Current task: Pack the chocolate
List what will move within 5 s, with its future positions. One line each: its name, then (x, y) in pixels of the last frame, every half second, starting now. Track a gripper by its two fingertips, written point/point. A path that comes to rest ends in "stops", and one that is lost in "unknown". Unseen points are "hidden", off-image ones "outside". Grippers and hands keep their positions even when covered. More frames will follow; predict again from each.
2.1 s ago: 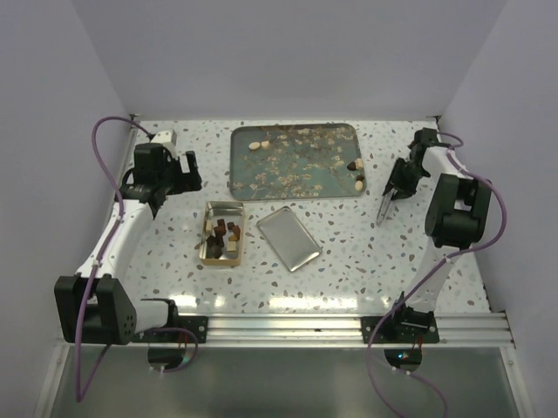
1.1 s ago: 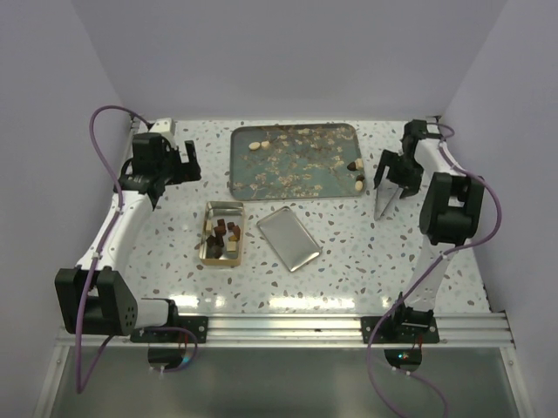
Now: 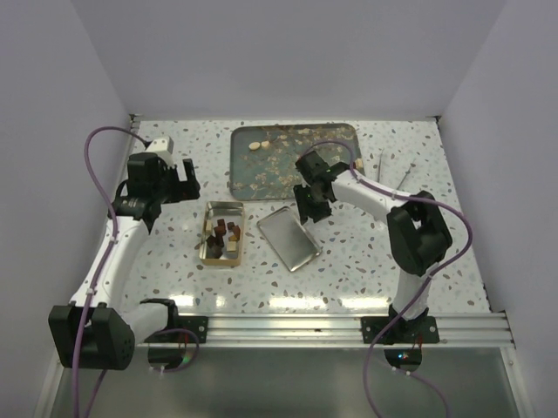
yellow bear-print tin lid: (289, 239) (289, 239) (289, 233) (285, 217) (273, 194) (265, 186) (263, 191) (257, 185) (254, 168) (266, 173) (274, 180)
robot's left gripper: (168, 189)/(199, 186) (171, 195)/(201, 192) (178, 194)/(207, 192) (207, 183)/(229, 187) (233, 191)/(249, 193) (241, 190)/(258, 190) (256, 191)/(257, 191) (249, 181)/(251, 182) (241, 166)/(243, 169) (246, 175)/(248, 178) (260, 176)/(262, 180)
robot's right gripper: (302, 222)/(313, 221) (303, 230)/(312, 228) (307, 230)/(307, 230) (305, 213)/(305, 213) (294, 194)/(294, 194) (287, 187)/(287, 187) (285, 194)/(285, 194) (285, 181)/(306, 181) (297, 141)/(313, 152) (287, 147)/(299, 164) (274, 170)/(285, 183)

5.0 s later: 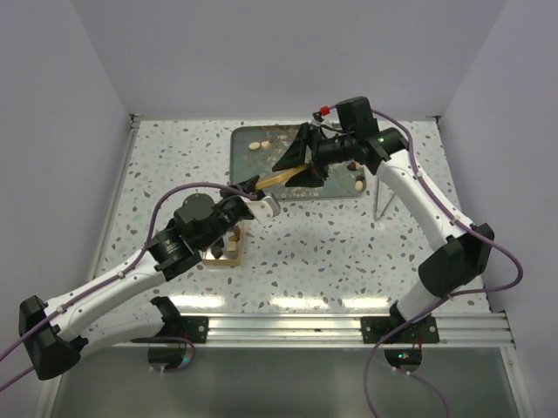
yellow bear-print tin lid: (275, 179) (264, 182) (263, 164) (270, 136) (269, 135) (265, 137) (263, 145) (262, 145) (263, 152) (253, 171) (239, 195)
robot's left gripper: (260, 176)/(262, 180) (255, 178)/(264, 194) (230, 174)/(258, 201) (237, 156)/(261, 165) (261, 165)/(267, 161) (255, 161)/(260, 153) (251, 160)/(257, 151) (251, 156)/(254, 151) (254, 161)/(254, 159) (237, 167)/(237, 166) (227, 194)/(227, 194)
robot's right gripper: (274, 170)/(285, 183) (275, 177)/(277, 180) (280, 155)/(281, 158) (288, 134)/(289, 136) (283, 138)/(285, 140) (277, 140)/(279, 142) (278, 152)/(279, 154) (277, 154)/(279, 156) (278, 173)/(285, 178) (280, 191)/(293, 195) (280, 195)/(293, 199)

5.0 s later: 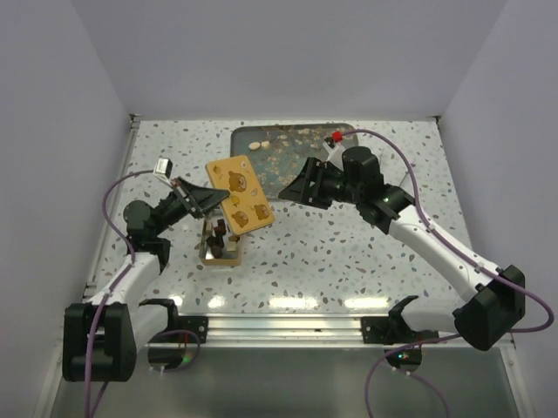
yellow bear-print tin lid: (240, 194) (231, 215) (228, 225) (225, 222) (222, 225) (215, 215) (203, 189) (191, 181) (186, 179) stops
gold tin of chocolates: (222, 233) (222, 233) (222, 233) (222, 233) (211, 232) (206, 232) stops
robot's left gripper: (228, 192)/(228, 191) (222, 211)/(222, 210) (218, 220)/(218, 220) (215, 216)/(215, 216) (213, 220)/(214, 219) (212, 212)/(213, 211) (196, 186)/(196, 186) (176, 178)/(176, 177) stops
robot's right gripper: (280, 195)/(294, 199) (273, 198)/(286, 203) (256, 216)/(269, 220) (239, 231)/(253, 232) (235, 238)/(249, 239) (234, 240)/(248, 241) (228, 231)/(244, 228) (222, 244)/(236, 240) (221, 241)/(231, 239) (220, 241)/(226, 240) (221, 242)/(223, 242)

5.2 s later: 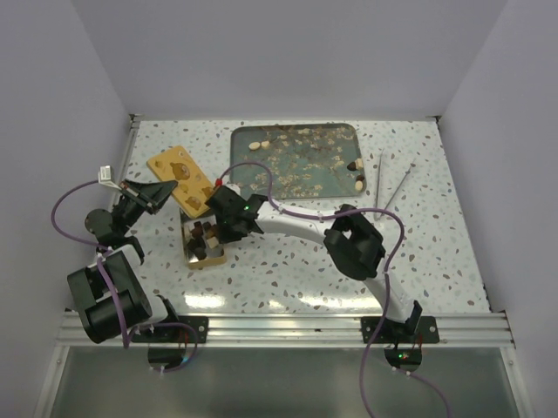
yellow bear-print tin lid: (183, 181) (186, 181) (187, 181) (212, 192) (228, 201) (238, 202) (248, 201) (262, 207) (265, 207) (265, 211) (266, 216)
gold tin of chocolates: (202, 236) (221, 239) (244, 242) (263, 235) stops
robot's left gripper: (176, 182)/(176, 181) (176, 182)/(176, 181) (177, 182)/(177, 181) (202, 190)/(202, 189) (218, 199)/(218, 198) (225, 199)/(225, 198) (239, 199)/(239, 198) (252, 202)/(251, 201) (254, 201)/(254, 200) (253, 203)/(253, 203) (253, 209)/(254, 207)
robot's right gripper: (221, 242)/(224, 242) (241, 246)/(241, 246) (264, 248)/(264, 247) (284, 246)/(284, 246) (281, 245)/(286, 244) (285, 242)/(305, 241) (281, 203)/(304, 206) (270, 208)/(287, 211) (268, 213)/(280, 218) (272, 215)/(277, 218) (276, 223)/(280, 225)

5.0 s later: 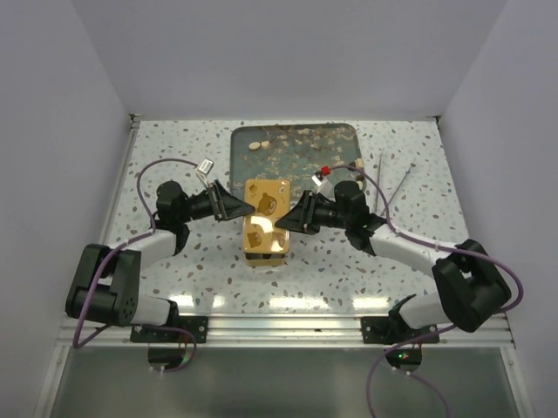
yellow bear-print tin lid: (266, 216) (265, 223) (264, 228) (263, 228) (263, 227) (263, 227) (264, 228) (266, 229) (268, 231) stops
robot's left gripper: (253, 209)/(254, 207) (248, 220)/(253, 218) (247, 224)/(252, 223) (246, 223)/(252, 222) (245, 221)/(251, 220) (244, 223)/(251, 222) (244, 226)/(252, 226) (245, 225)/(252, 225) (246, 225)/(254, 225) stops
robot's right gripper: (276, 224)/(280, 226) (273, 230)/(277, 232) (273, 234)/(277, 237) (272, 234)/(276, 237) (272, 232)/(277, 235) (271, 229)/(278, 232) (272, 230)/(279, 234) (273, 230)/(281, 235) (274, 230)/(285, 235) stops

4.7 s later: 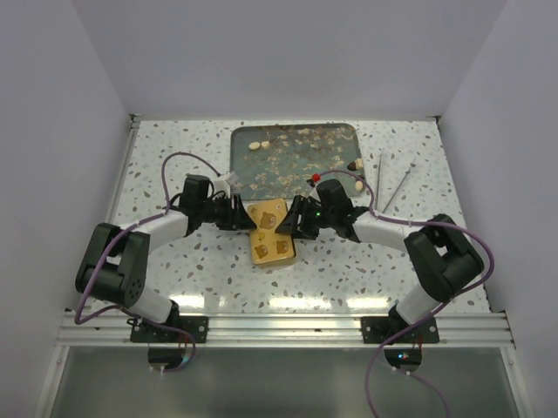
robot's left gripper: (249, 225)/(256, 226) (249, 225)/(257, 226) (249, 222)/(257, 222) (244, 222)/(256, 223) (245, 234)/(258, 233) (248, 231)/(260, 230) (252, 236)/(264, 236) (254, 234)/(267, 234) stops
robot's right gripper: (276, 231)/(287, 235) (280, 233)/(287, 235) (282, 233)/(287, 235) (282, 233)/(287, 235) (282, 233)/(287, 235) (282, 233)/(287, 235) (282, 232)/(287, 234) (283, 230)/(289, 233) (282, 229)/(292, 233) (283, 229)/(297, 233) (286, 228)/(302, 232)

